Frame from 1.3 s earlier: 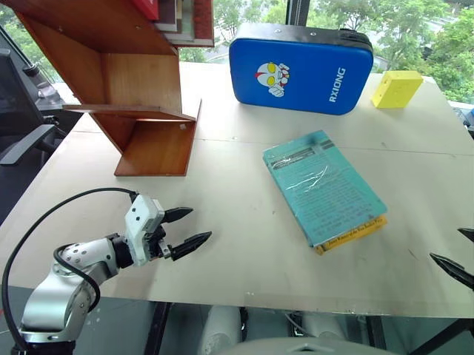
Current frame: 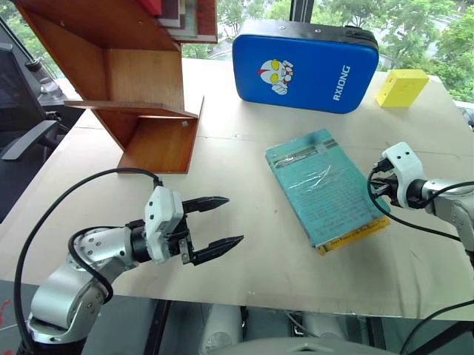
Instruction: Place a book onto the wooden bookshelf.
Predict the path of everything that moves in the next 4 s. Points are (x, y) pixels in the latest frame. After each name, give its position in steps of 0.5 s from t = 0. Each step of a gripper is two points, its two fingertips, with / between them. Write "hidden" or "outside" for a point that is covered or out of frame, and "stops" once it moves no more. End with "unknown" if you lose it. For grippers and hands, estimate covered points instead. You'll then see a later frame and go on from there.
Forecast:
teal plastic-wrapped book: (322, 185) (313, 186) (305, 186) (296, 184) (284, 179) (265, 155) (270, 50) (142, 83) (132, 94)
left gripper: (230, 200)/(244, 237) (224, 201)/(239, 233) (233, 196)/(242, 205) (245, 191)/(250, 187) (253, 185)/(258, 182) (250, 167)/(254, 164) (220, 71)/(224, 80) (144, 80)/(147, 92) (122, 73)/(135, 104)
right gripper: (368, 181)/(367, 189) (358, 179)/(357, 184) (392, 194)/(379, 218) (413, 201)/(393, 240) (409, 196)/(388, 238) (405, 178)/(385, 222) (389, 133)/(373, 177) (374, 125)/(359, 169) (371, 124)/(358, 169)

